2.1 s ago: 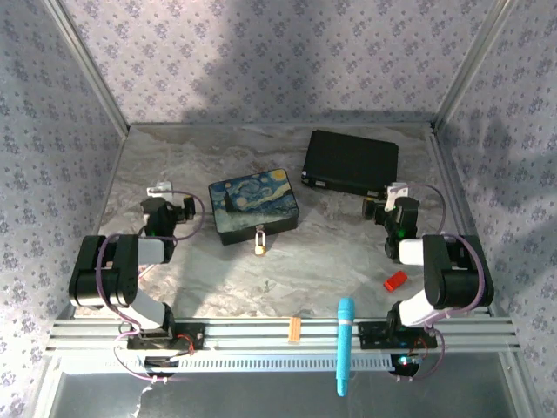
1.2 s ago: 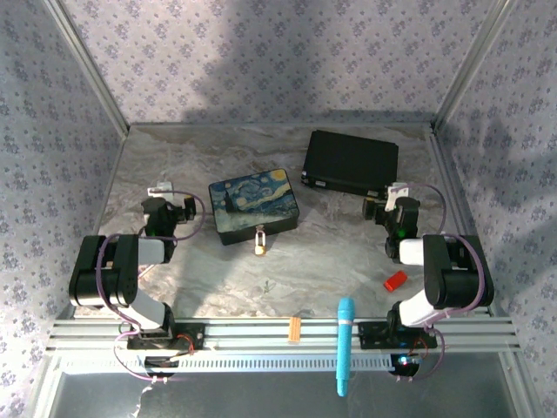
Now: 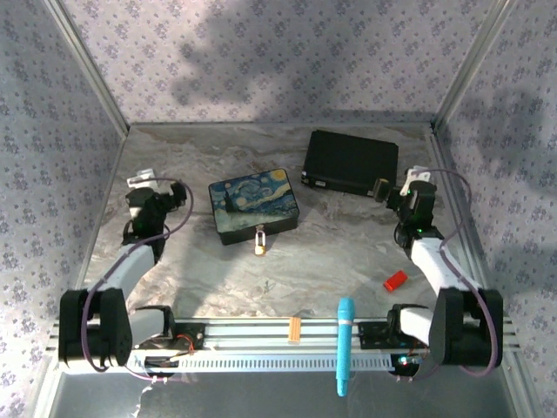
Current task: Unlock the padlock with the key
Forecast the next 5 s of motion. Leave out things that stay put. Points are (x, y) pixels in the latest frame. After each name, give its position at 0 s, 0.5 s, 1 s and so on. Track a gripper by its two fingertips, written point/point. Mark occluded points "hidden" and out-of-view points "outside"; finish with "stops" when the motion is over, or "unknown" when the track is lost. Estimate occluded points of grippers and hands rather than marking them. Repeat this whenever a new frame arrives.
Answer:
small silver key: (266, 286) (266, 286) (266, 286) (266, 286) hidden hidden hidden hidden hidden (267, 262) (269, 254)
robot's left gripper: (144, 191)/(174, 182) (178, 221)/(200, 205) (211, 253)/(235, 242) (223, 265)/(245, 252) (221, 264)/(244, 251) (220, 267)/(243, 253) (221, 269)/(244, 255) (222, 268)/(245, 255) (226, 268)/(247, 255) (249, 261)/(260, 250) (253, 249)/(256, 244)
robot's right gripper: (384, 182)/(415, 189) (353, 204)/(380, 211) (300, 254)/(324, 252) (265, 280)/(283, 275) (257, 285)/(269, 282) (265, 290)/(272, 287) (270, 287)/(278, 284) (265, 291)/(273, 287) (271, 287)/(272, 287) (273, 267)/(273, 267) (262, 259)/(263, 259)

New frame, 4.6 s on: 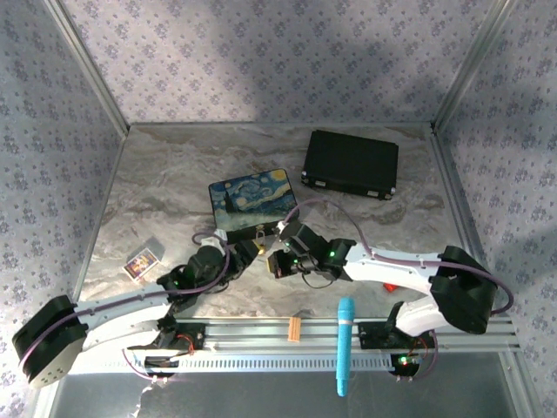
small silver key: (267, 262) (270, 251) (272, 241) (272, 234) (268, 234) (269, 234) (275, 236) (281, 238) (284, 240) (284, 245) (283, 249)
robot's left gripper: (251, 257)/(259, 247) (253, 251)/(256, 245) (256, 248)/(256, 248) (263, 235)/(263, 235) (268, 225)/(268, 225) (271, 222)/(271, 222) (271, 222)/(271, 222) (245, 224)/(263, 218) (242, 248)/(262, 245) (253, 242)/(269, 241) (254, 248)/(266, 248)
robot's right gripper: (270, 264)/(270, 264) (261, 258)/(261, 258) (259, 257)/(267, 257) (275, 234)/(283, 233) (267, 239)/(269, 237) (270, 235)/(271, 234) (270, 232)/(270, 232) (279, 234)/(279, 234) (291, 242)/(291, 243) (291, 246)/(292, 246) (293, 249)/(293, 249)

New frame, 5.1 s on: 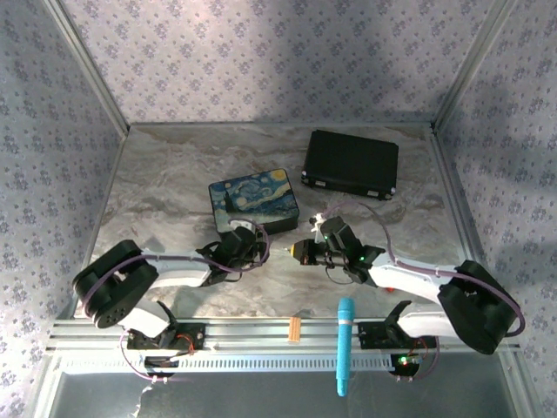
Starry Night tin box: (254, 206) (254, 206) (252, 206) (248, 207) (244, 208) stops
brass padlock: (260, 244) (260, 244) (258, 244) (254, 244) (250, 243) stops
small silver key: (283, 250) (283, 250) (279, 250) (273, 251) (269, 253) (265, 253) (264, 251) (264, 251) (265, 250) (265, 248) (267, 246)
robot's left gripper: (254, 249)/(265, 248) (262, 247)/(266, 247) (260, 246)/(262, 246) (258, 248)/(260, 247) (253, 247)/(254, 246) (254, 246)/(255, 245) stops
robot's right gripper: (293, 250)/(293, 250) (290, 250)/(290, 250) (286, 249)/(286, 249) (277, 249)/(277, 249) (274, 252)/(274, 252) (270, 252)/(270, 252) (268, 249)/(268, 250) (271, 251)/(271, 251) (271, 249)/(271, 250) stops

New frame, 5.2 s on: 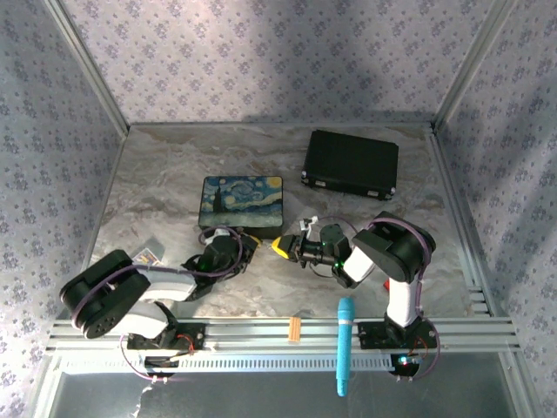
small silver key: (267, 246) (270, 252) (271, 255) (272, 246) (265, 237) (259, 233) (259, 233) (260, 232) (263, 227) stops
robot's left gripper: (256, 244)/(257, 243) (255, 247)/(257, 246) (251, 250)/(255, 247) (239, 261)/(249, 253) (237, 238)/(245, 231) (250, 231)/(255, 228) (255, 229)/(255, 229) (255, 225)/(255, 225) (263, 220)/(263, 219) stops
robot's right gripper: (273, 244)/(273, 244) (275, 252)/(276, 252) (274, 253)/(274, 253) (277, 247)/(277, 247) (272, 235)/(272, 234) (262, 232)/(263, 232) (262, 232)/(262, 232) (267, 224)/(277, 221) (265, 226)/(268, 224) stops

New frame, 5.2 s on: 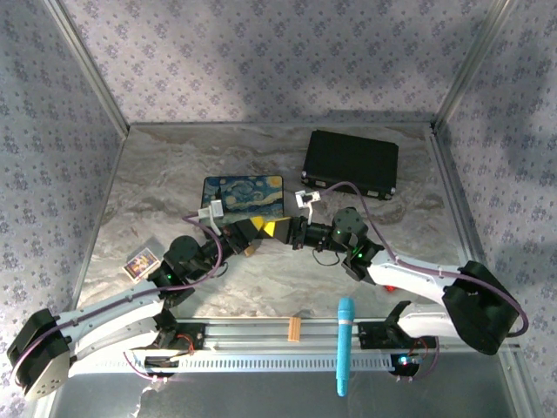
small silver key: (263, 226) (263, 226) (271, 235) (271, 243) (271, 244) (268, 246) (265, 253) (263, 255) (260, 254) (258, 253) (256, 249)
robot's left gripper: (262, 220)/(262, 220) (249, 224)/(258, 219) (228, 247)/(245, 240) (237, 249)/(252, 244) (245, 247)/(253, 245) (249, 247)/(251, 246) (252, 245)/(253, 244) (251, 246)/(253, 245) (251, 246)/(253, 244) (251, 244)/(253, 242) (250, 239)/(252, 237)
robot's right gripper: (265, 225)/(266, 225) (267, 226)/(268, 226) (276, 238)/(276, 238) (275, 244)/(275, 244) (276, 245)/(276, 245) (273, 247)/(274, 247) (267, 253)/(267, 253) (266, 260)/(266, 260) (264, 257)/(264, 257) (262, 255)/(262, 256) (261, 249)/(261, 249)

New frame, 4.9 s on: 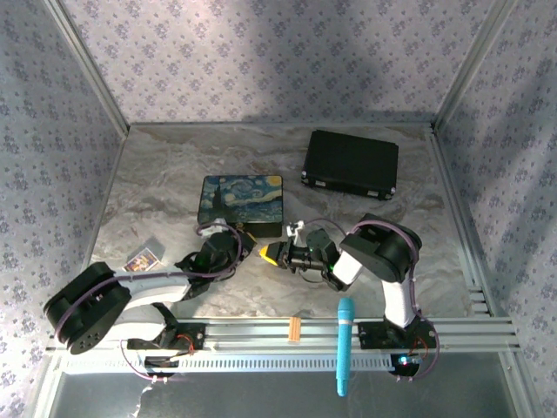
brass padlock: (245, 239) (244, 234) (247, 234) (246, 235) (249, 240) (253, 246) stops
small silver key: (257, 250) (255, 244) (256, 241) (256, 242) (259, 249) (263, 257) stops
robot's left gripper: (251, 240)/(252, 239) (249, 235)/(250, 233) (254, 236)/(255, 235) (253, 237)/(255, 235) (259, 245)/(261, 244) (258, 251)/(259, 249) stops
robot's right gripper: (262, 251)/(262, 251) (259, 245)/(259, 246) (260, 243)/(260, 243) (260, 243)/(260, 243) (271, 245)/(275, 252) (284, 243)/(295, 245) (280, 263)/(302, 242) (274, 266)/(282, 253) (266, 261)/(270, 253) stops

